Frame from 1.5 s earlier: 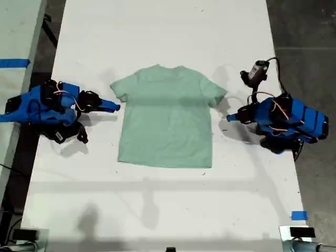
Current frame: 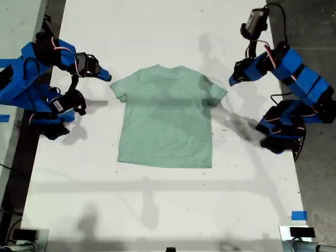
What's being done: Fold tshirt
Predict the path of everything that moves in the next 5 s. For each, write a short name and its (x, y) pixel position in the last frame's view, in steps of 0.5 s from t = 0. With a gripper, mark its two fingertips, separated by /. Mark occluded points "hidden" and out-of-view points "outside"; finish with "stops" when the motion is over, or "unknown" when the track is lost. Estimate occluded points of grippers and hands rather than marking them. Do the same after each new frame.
mint green t-shirt: (167, 116) (168, 116) (169, 116) (170, 115) (169, 116) (166, 118) (164, 119) (164, 119) (164, 119) (159, 115) (154, 111)
left gripper: (111, 78)/(108, 80) (114, 78)/(109, 79) (117, 77)/(111, 78) (120, 77)/(112, 78) (121, 77)/(112, 78) (122, 77)/(113, 78) (127, 77)/(114, 78) (131, 77)/(114, 79) (132, 82)/(117, 82) (122, 81)/(116, 81) (131, 74)/(129, 75)
right gripper: (230, 83)/(232, 85) (228, 86)/(229, 87) (225, 88)/(227, 89) (223, 90)/(225, 91) (204, 83)/(206, 84) (177, 91)/(179, 92) (157, 92)/(174, 91) (179, 82)/(199, 79) (195, 86)/(216, 82) (202, 90)/(223, 87) (204, 93)/(224, 89)

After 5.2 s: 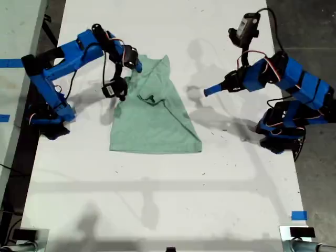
left gripper: (141, 71)/(139, 72) (151, 77)/(139, 76) (153, 88)/(134, 87) (143, 113)/(126, 111) (142, 118)/(125, 115) (142, 118)/(125, 115) (142, 118)/(125, 115) (141, 118)/(124, 116) (135, 121)/(118, 119) (130, 126)/(115, 124) (137, 125)/(125, 124)
right gripper: (204, 93)/(225, 90) (202, 103)/(222, 99) (199, 117)/(218, 111) (192, 135)/(206, 128) (196, 135)/(205, 132) (203, 131)/(206, 132) (178, 127)/(181, 128) (164, 139)/(171, 136) (164, 135)/(177, 129) (171, 126)/(185, 120) (173, 126)/(187, 120)

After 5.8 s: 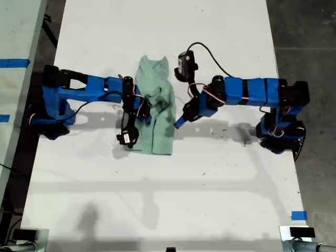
mint green t-shirt: (151, 107) (151, 107) (151, 107) (151, 107) (151, 107) (155, 115) (158, 112) (160, 105) (162, 97) stops
left gripper: (149, 124)/(142, 122) (145, 121)/(131, 119) (136, 131)/(119, 127) (132, 144)/(120, 141) (129, 147)/(124, 146) (140, 157)/(136, 157) (141, 132)/(134, 134) (138, 98)/(128, 101) (136, 64)/(122, 68) (121, 59)/(110, 66) (121, 95)/(116, 98)
right gripper: (175, 127)/(190, 121) (176, 128)/(191, 122) (169, 137)/(183, 130) (163, 148)/(176, 143) (169, 149)/(174, 148) (180, 152)/(183, 153) (179, 131)/(186, 132) (174, 102)/(186, 103) (170, 74)/(186, 75) (198, 68)/(215, 72) (219, 99)/(231, 102)

